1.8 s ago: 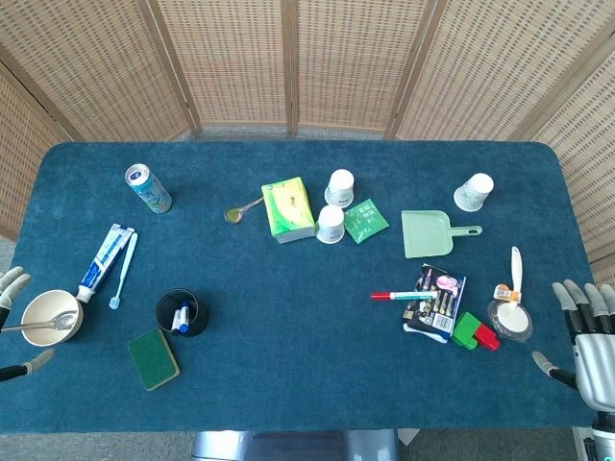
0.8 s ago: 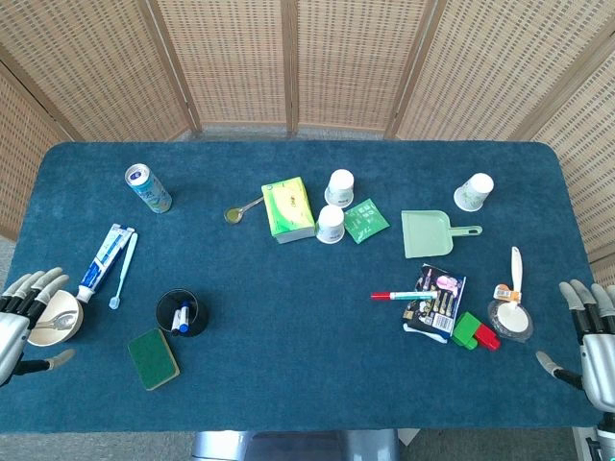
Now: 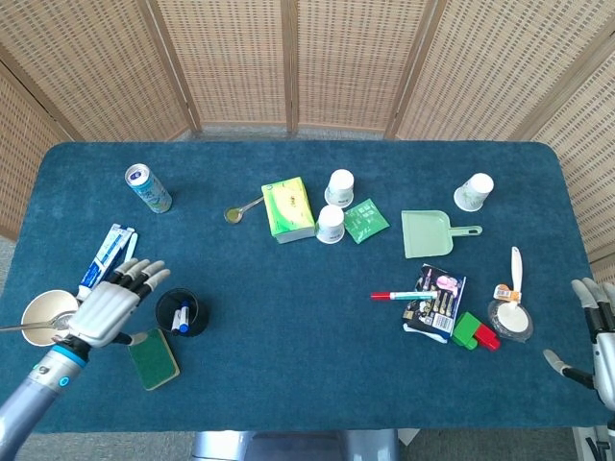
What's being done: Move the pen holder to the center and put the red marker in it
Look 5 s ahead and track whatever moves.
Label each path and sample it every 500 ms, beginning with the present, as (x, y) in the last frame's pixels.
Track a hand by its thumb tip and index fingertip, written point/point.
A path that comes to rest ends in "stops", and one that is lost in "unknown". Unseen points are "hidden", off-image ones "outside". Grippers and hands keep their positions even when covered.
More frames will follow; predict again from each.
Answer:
black mesh pen holder: (183, 313) (183, 313) (182, 311) (195, 294) (235, 263) (270, 255) (288, 258) (296, 262) stops
left robot hand: (147, 335)/(170, 272) (170, 337)/(194, 276) (177, 333)/(196, 283) (192, 316)/(209, 270) (229, 287)/(247, 238) (269, 277)/(283, 227) (289, 279)/(300, 229) (297, 284)/(312, 232) (283, 288)/(304, 226) (214, 289)/(232, 219) (125, 310)/(130, 240)
right robot hand: (545, 351)/(574, 280) (547, 351)/(577, 280) (545, 351)/(574, 280) (545, 350)/(574, 280) (549, 349)/(580, 280) (553, 347)/(586, 278) (556, 346)/(590, 276) (557, 346)/(592, 276) (556, 346)/(590, 277) (549, 348)/(579, 279) (537, 347)/(559, 280)

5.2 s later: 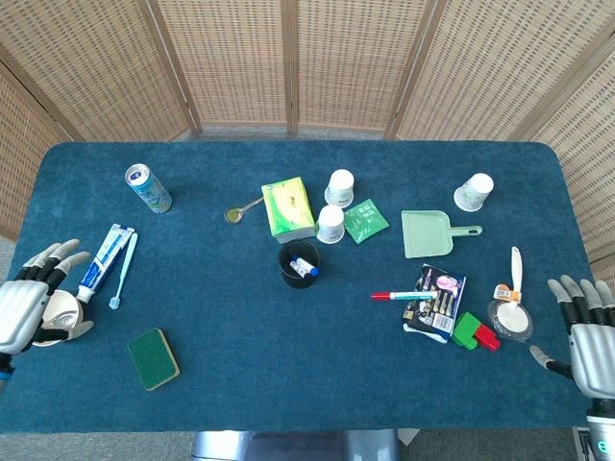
red-capped marker: (404, 296) (404, 296) (404, 296) (404, 296) (404, 296) (404, 296) (404, 295) (404, 294) (405, 292) (394, 285) (360, 270)
left robot hand: (92, 324)/(89, 255) (72, 329)/(68, 255) (80, 329)/(76, 258) (83, 329)/(80, 260) (83, 331)/(81, 261) (87, 333)/(86, 264) (90, 336)/(90, 266) (91, 337)/(92, 267) (91, 337)/(92, 267) (89, 337)/(89, 267) (85, 337)/(86, 266)
right robot hand: (531, 347)/(550, 280) (482, 346)/(483, 283) (414, 329)/(408, 282) (378, 318)/(371, 279) (374, 306)/(368, 274) (382, 303)/(376, 273) (393, 301)/(388, 274) (401, 301)/(395, 276) (403, 299)/(397, 276) (391, 293)/(383, 271) (355, 279)/(344, 259)

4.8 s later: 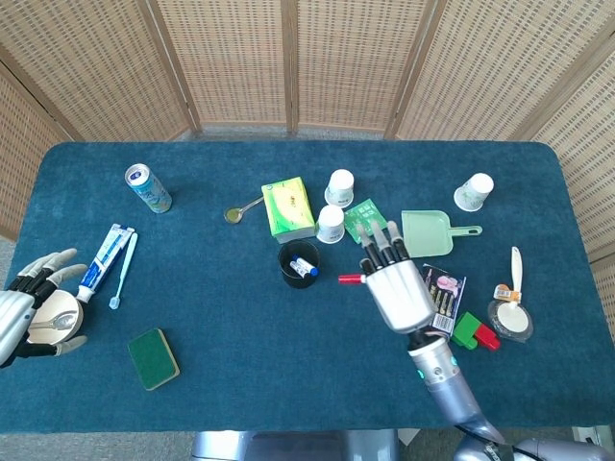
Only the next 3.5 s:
red-capped marker: (376, 279) (336, 258) (330, 257) (319, 254) (298, 250) stops
left robot hand: (86, 338)/(86, 267) (84, 336)/(85, 265) (85, 337)/(86, 266) (86, 338)/(87, 267) (86, 337)/(87, 266) (87, 338)/(87, 268) (87, 342)/(85, 272) (80, 351)/(74, 279)
right robot hand: (373, 286)/(363, 266) (328, 267)/(315, 248) (318, 265)/(306, 246) (308, 263)/(298, 240) (313, 260)/(303, 216) (363, 247)/(347, 188) (441, 257)/(444, 192) (505, 308)/(520, 243)

